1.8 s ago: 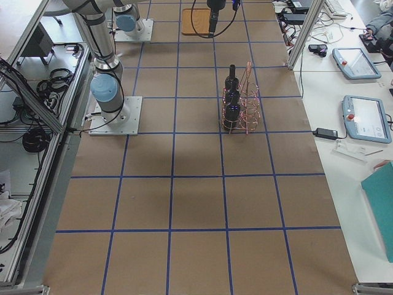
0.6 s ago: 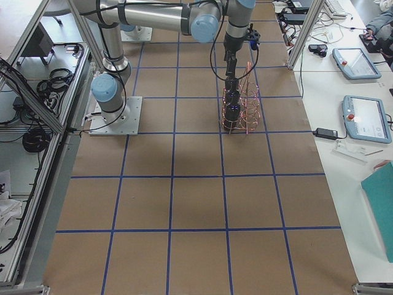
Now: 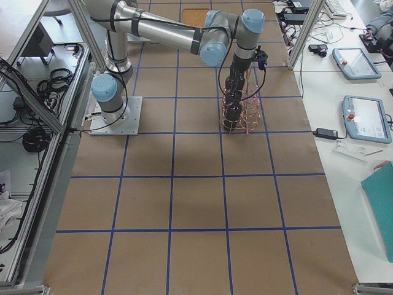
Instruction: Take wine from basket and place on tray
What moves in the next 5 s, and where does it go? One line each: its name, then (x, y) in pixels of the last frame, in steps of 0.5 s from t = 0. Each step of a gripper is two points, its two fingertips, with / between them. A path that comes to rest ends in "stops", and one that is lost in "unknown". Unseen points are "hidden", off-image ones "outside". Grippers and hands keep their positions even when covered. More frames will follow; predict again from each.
dark wine bottle: (232, 100) (232, 100) (232, 100) (232, 97) (229, 84) (221, 70) (210, 53) (199, 38) (201, 43) stops
robot's right gripper: (235, 80)/(237, 92) (236, 78)/(236, 90) (233, 80)/(234, 90) (232, 83)/(232, 88) (231, 70)/(232, 75) (209, 41)/(209, 45) (192, 20)/(191, 24) (198, 19)/(196, 22) (200, 27)/(198, 30) (200, 30)/(199, 34) (207, 21)/(204, 29)

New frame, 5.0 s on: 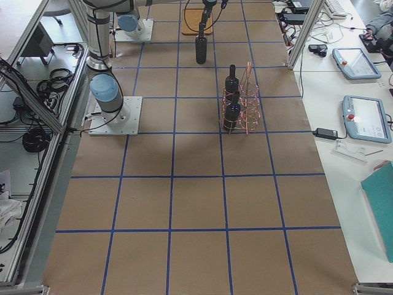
dark wine bottle: (201, 45) (201, 45) (201, 45) (201, 45) (201, 45) (201, 45) (201, 45) (201, 45) (202, 38) (203, 28) (204, 20)
robot's left gripper: outside outside outside/(201, 4) (203, 10)/(201, 18) (207, 20)/(204, 28) (206, 26)/(203, 34) (205, 29)/(203, 35) (205, 31)/(203, 35) (204, 31)/(203, 34) (206, 21)/(205, 24) (210, 2)/(208, 4)
robot's right gripper: (207, 21)/(204, 29) (215, 24)/(215, 36) (210, 32)/(211, 44) (208, 34)/(210, 45) (210, 33)/(212, 45) (209, 34)/(211, 45) stops

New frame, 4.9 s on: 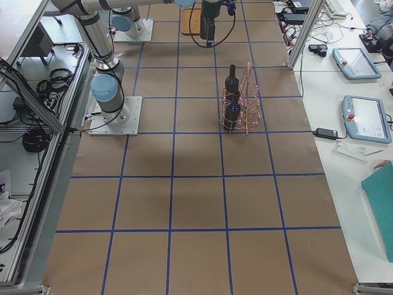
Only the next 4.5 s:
dark wine bottle: (204, 22) (202, 15) (200, 9) (198, 6) (197, 8) stops
robot's left gripper: (209, 7)/(208, 10) outside outside outside outside outside outside outside outside outside

